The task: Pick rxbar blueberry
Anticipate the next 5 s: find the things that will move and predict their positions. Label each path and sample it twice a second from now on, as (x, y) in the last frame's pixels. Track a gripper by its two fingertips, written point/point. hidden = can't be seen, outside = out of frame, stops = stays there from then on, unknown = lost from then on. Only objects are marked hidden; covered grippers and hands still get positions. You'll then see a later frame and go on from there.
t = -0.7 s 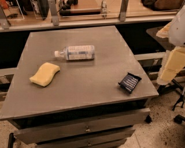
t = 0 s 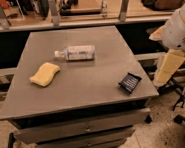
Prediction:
robot gripper: (149, 38)/(155, 85) (133, 50)/(148, 92) (122, 59)/(142, 96) (115, 65)/(138, 100) (113, 71)/(137, 101) (112, 72)/(137, 101) (111, 72)/(137, 101) (112, 69)/(137, 101) (115, 66)/(142, 101) (119, 66)/(147, 101) (121, 70)/(145, 98)

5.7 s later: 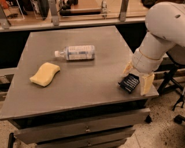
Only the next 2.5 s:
dark blue snack bar: (130, 83) (130, 84) (131, 85) (128, 78) (126, 71) (124, 66)
robot gripper: (122, 75)/(142, 95) (125, 76)/(140, 92) (127, 77)/(138, 89) (127, 70)/(134, 83) (126, 63)/(131, 76) (125, 58)/(128, 72)

